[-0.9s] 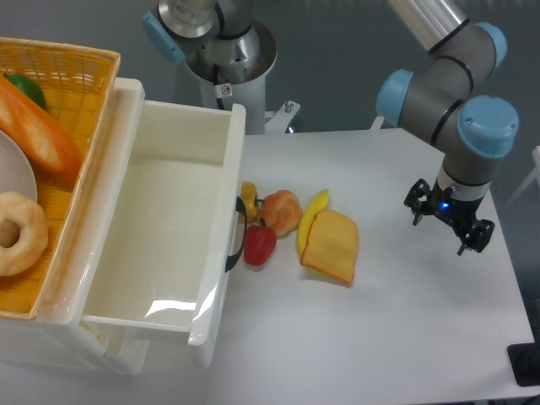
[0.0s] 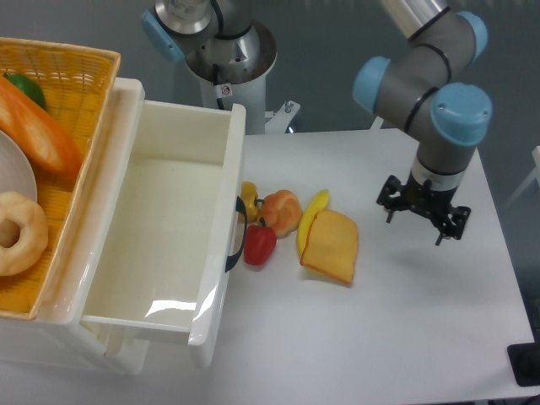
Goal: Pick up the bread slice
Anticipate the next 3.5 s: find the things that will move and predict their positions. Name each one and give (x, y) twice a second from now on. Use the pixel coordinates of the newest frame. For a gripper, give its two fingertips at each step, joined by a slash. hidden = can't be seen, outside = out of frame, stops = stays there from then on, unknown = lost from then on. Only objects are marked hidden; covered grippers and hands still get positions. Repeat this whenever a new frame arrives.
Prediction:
bread slice: (332, 246) (332, 246) (332, 246) (332, 246) (332, 246) (348, 251) (378, 258) (408, 266)
gripper: (438, 238)/(394, 218) (392, 240)/(346, 226) (361, 253)/(316, 242) (333, 257)/(291, 246) (329, 261)/(292, 251) (320, 260)/(307, 257) (331, 261)/(331, 261) (395, 253)/(395, 253)

